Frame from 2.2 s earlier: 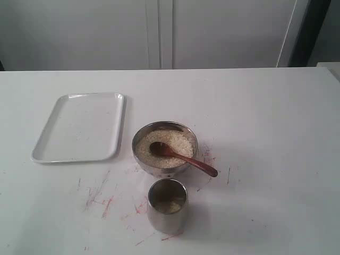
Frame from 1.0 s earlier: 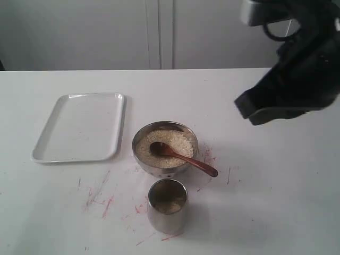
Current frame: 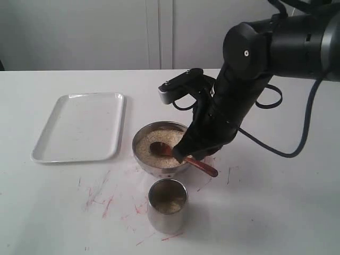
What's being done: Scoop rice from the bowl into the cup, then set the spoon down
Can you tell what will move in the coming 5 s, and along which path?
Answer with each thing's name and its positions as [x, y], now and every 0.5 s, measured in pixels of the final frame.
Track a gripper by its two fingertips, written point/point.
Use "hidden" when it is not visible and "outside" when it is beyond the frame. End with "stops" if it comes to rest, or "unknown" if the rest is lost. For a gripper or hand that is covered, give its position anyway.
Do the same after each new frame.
brown wooden spoon: [182, 158] [182, 158] [182, 158] [182, 158] [182, 158] [182, 158] [182, 158] [182, 158] [182, 158] [183, 152] [197, 128]
robot's right gripper: [195, 158]/[202, 152] [177, 160]/[194, 147] [193, 167]/[205, 150] [189, 171]/[202, 155] [188, 169]/[201, 154] [187, 169]/[201, 154] [187, 173]/[201, 158] [188, 176]/[201, 161] [189, 174]/[200, 163] [193, 171]/[198, 166] [208, 144]/[213, 137]

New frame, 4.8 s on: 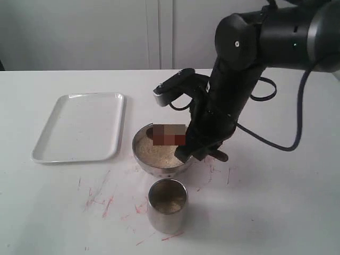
brown wooden spoon: [185, 143] [215, 105] hidden hidden hidden hidden hidden hidden hidden [188, 133] [202, 134]
robot's right gripper: [196, 158]/[202, 152] [226, 119]/[231, 109] [229, 133]/[231, 123] [212, 142]/[213, 133] [212, 140]/[213, 131] [212, 144]/[213, 136] [213, 144]/[213, 136] [215, 159]/[216, 150] [210, 167]/[212, 158] [196, 165]/[202, 158] [202, 155]/[208, 149]

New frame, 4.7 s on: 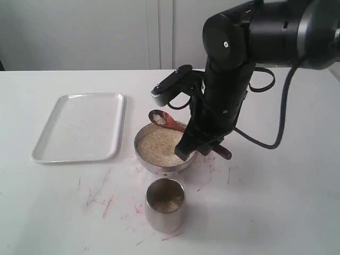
brown wooden spoon: [188, 133] [211, 135] [235, 138] [239, 156] [230, 183] [221, 211] hidden hidden hidden hidden hidden
robot's right gripper: [201, 154]/[206, 147] [208, 150]/[214, 144] [240, 138]/[248, 131] [279, 208]/[288, 200] [259, 246]/[268, 237] outside/[256, 251] [237, 241]/[243, 229] [232, 220]/[237, 208] [235, 213]/[239, 202] [227, 214]/[231, 203] [231, 214]/[234, 202]

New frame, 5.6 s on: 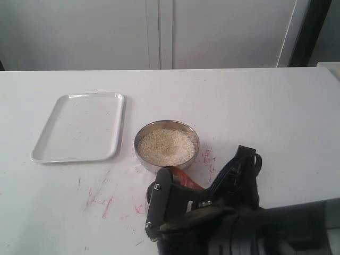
brown wooden spoon: [208, 193] [211, 197] [212, 196] [210, 195] [206, 193] [207, 192] [209, 193] [206, 195] [203, 196] [184, 199] [160, 194]
robot's right gripper: [235, 208]/[238, 196] [234, 210]/[237, 199] [238, 208]/[240, 197] [234, 206]/[236, 195] [231, 205]/[233, 194] [234, 204]/[236, 193] [231, 203]/[233, 192] [231, 201]/[232, 191] [239, 219]/[242, 208] [217, 238]/[226, 228] [161, 221]/[173, 213]

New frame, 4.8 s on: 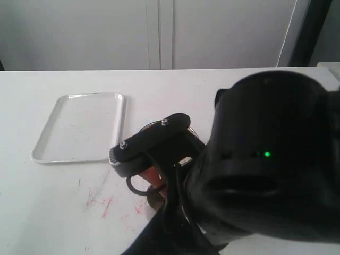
brown wooden spoon: [171, 201] [144, 183] [130, 113] hidden hidden [83, 119] [87, 131] stops
robot's right gripper: [180, 234]/[191, 226] [145, 212]/[157, 205] [130, 145]/[142, 142] [73, 99]/[84, 98] [68, 124]/[77, 124] [82, 130]/[90, 130] [86, 141]/[93, 141] [85, 139]/[93, 139] [85, 141]/[96, 140] [83, 140]/[97, 140] [74, 120]/[89, 118]

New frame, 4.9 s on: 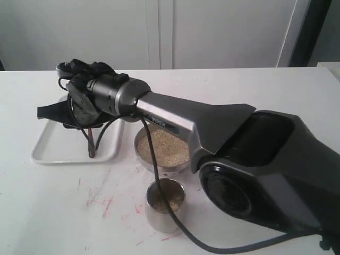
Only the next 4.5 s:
robot's right gripper: [75, 124]/[90, 123] [79, 109]/[93, 104] [83, 101]/[94, 95] [131, 95]/[138, 90] [186, 78]/[193, 74] [246, 99]/[252, 94] [318, 127]/[325, 122] [330, 120]/[338, 114] outside outside

